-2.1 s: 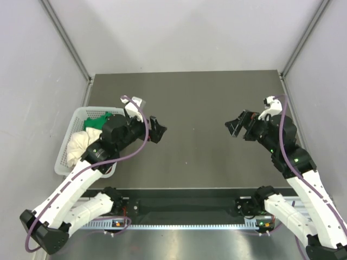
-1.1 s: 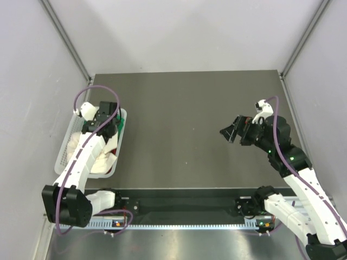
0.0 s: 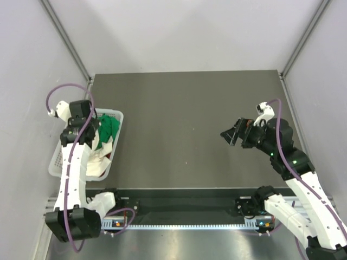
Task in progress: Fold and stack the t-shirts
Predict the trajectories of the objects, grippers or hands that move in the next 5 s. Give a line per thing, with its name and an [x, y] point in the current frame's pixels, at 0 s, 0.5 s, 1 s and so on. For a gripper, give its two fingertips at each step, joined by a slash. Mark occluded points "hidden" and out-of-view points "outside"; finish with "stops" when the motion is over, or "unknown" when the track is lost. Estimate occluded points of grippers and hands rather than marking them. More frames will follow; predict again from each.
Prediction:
cream t-shirt: [88, 148] [131, 137] [185, 127] [188, 138] [190, 148] [192, 147] [196, 144] [201, 141] [204, 139] stops
green t-shirt: [103, 130] [99, 134] [95, 136] stops
robot's left gripper: [92, 125]/[92, 125] [142, 64]/[142, 64] [205, 74]/[205, 74] [168, 137]/[180, 135] [152, 154]/[166, 152] [151, 155]/[165, 152] [156, 157]/[168, 156] [168, 163]/[180, 165] [174, 170]/[186, 175] [175, 170]/[188, 176] [147, 138]/[161, 135]
robot's right gripper: [222, 133]/[238, 134] [219, 128]/[236, 129] [222, 122]/[239, 123] [226, 124]/[242, 128] [216, 127]/[226, 127] [214, 129]/[222, 128] [220, 123]/[220, 123] [253, 88]/[253, 88] [258, 94]/[258, 94] [262, 95]/[262, 95] [256, 66]/[257, 66]

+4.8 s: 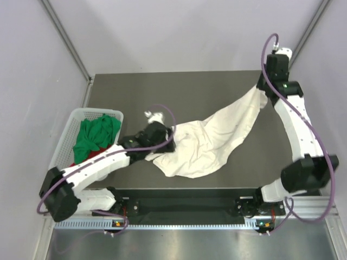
cream t-shirt: [208, 139] [200, 139] [197, 139] [199, 137] [202, 136] [208, 134] [211, 134] [211, 134] [211, 134] [210, 133] [206, 131]
robot's left gripper: [161, 147]/[175, 146] [146, 142]/[159, 139] [144, 144]/[158, 141] [145, 146]/[158, 143] [142, 146]/[156, 144] [143, 149]/[156, 147] [145, 149]/[158, 147] [178, 153]/[190, 154] [213, 151]/[223, 153] [219, 149]/[219, 149] [209, 134]/[209, 134]
robot's right gripper: [264, 83]/[264, 83] [248, 60]/[258, 62] [223, 141]/[232, 148] [199, 164]/[207, 170] [211, 163]/[211, 163] [253, 135]/[257, 137] [248, 146]/[253, 150] [249, 137]/[256, 141] [248, 127]/[255, 132] [248, 128]/[255, 133] [245, 139]/[252, 144]

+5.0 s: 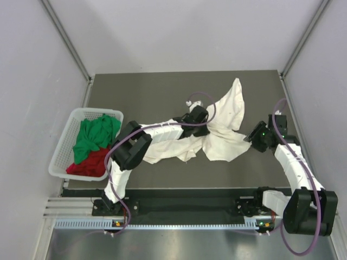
cream t-shirt: [206, 131] [205, 131] [204, 130] [203, 128] [202, 127] [202, 127] [202, 127] [204, 126] [206, 126] [213, 127] [213, 128]
robot's left gripper: [209, 133]/[209, 133] [211, 127]/[211, 127] [210, 131]/[210, 131] [206, 127]/[206, 127] [197, 130]/[204, 129] [184, 122]/[199, 120] [168, 128]/[183, 125] [163, 125]/[178, 122] [148, 132]/[163, 130] [141, 166]/[147, 159] [144, 172]/[146, 166]
robot's right gripper: [246, 139]/[252, 145] [241, 148]/[247, 152] [251, 139]/[251, 139] [248, 110]/[248, 110] [241, 107]/[248, 111] [236, 144]/[241, 148] [231, 142]/[235, 146] [234, 144]/[235, 144] [270, 111]/[270, 111] [268, 119]/[268, 119] [265, 118]/[265, 118]

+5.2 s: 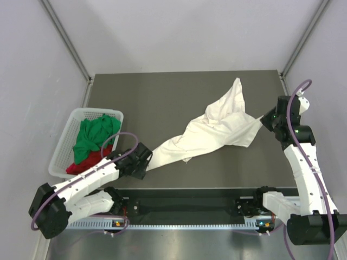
cream t-shirt: [213, 128] [213, 128] [213, 128] [214, 127] [216, 125] [228, 129] [237, 145] [220, 104] [242, 71] [187, 129] [144, 179]
robot's left gripper: [144, 173]/[147, 166] [142, 176]/[144, 169] [143, 174]/[146, 167] [146, 170]/[146, 169] [147, 136]/[147, 136] [129, 87]/[129, 87] [144, 78]/[144, 78] [140, 44]/[140, 44] [128, 45]/[128, 45] [97, 63]/[97, 63] [134, 73]/[134, 73]
robot's right gripper: [265, 118]/[265, 118] [264, 118]/[264, 118] [264, 118]/[264, 118] [265, 118]/[265, 118] [273, 108]/[273, 108] outside [317, 57]/[317, 57] [304, 13]/[304, 13] outside outside [306, 33]/[306, 33]

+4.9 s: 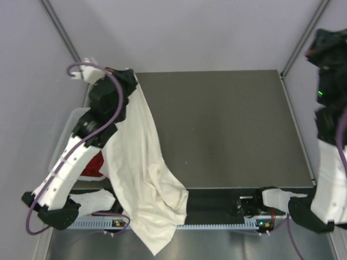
cream t-shirt: [144, 178] [149, 186] [150, 187] [150, 187] [150, 186] [172, 169] [209, 138] [242, 113] [235, 140] [226, 137] [241, 140]
robot's left gripper: [130, 70]/[130, 70] [129, 92]/[129, 92] [125, 93]/[125, 93] [126, 95]/[126, 95] [126, 95]/[126, 95] [126, 75]/[126, 75] [115, 48]/[115, 48] [123, 69]/[123, 69] [118, 62]/[118, 62] [115, 65]/[115, 65] [114, 72]/[114, 72]
robot's right gripper: [321, 29]/[321, 29] [214, 127]/[219, 127] [191, 177]/[194, 174] [182, 183]/[185, 180] [183, 184]/[185, 183] [205, 123]/[205, 123] [321, 48]/[321, 48] outside outside outside outside

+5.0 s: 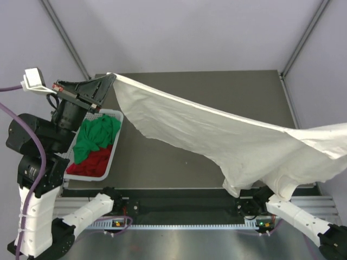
cream t-shirt: [242, 140] [223, 139] [199, 133] [205, 129] [232, 122] [225, 137] [199, 154] [194, 142] [194, 132] [195, 125] [195, 124]
robot's left gripper: [114, 72]/[114, 72] [130, 70]/[130, 70] [134, 83]/[134, 83] [130, 81]/[130, 81] [107, 64]/[107, 64] [90, 65]/[90, 65] [138, 86]/[138, 86] [139, 93]/[139, 93] [139, 82]/[139, 82] [138, 78]/[138, 78] [136, 76]/[136, 76]
robot's right gripper: outside [313, 52]/[313, 52] [268, 42]/[268, 42] [267, 65]/[267, 65] outside outside [255, 61]/[256, 61] [227, 64]/[227, 64] [223, 56]/[223, 56] [229, 51]/[229, 51] [233, 61]/[233, 61]

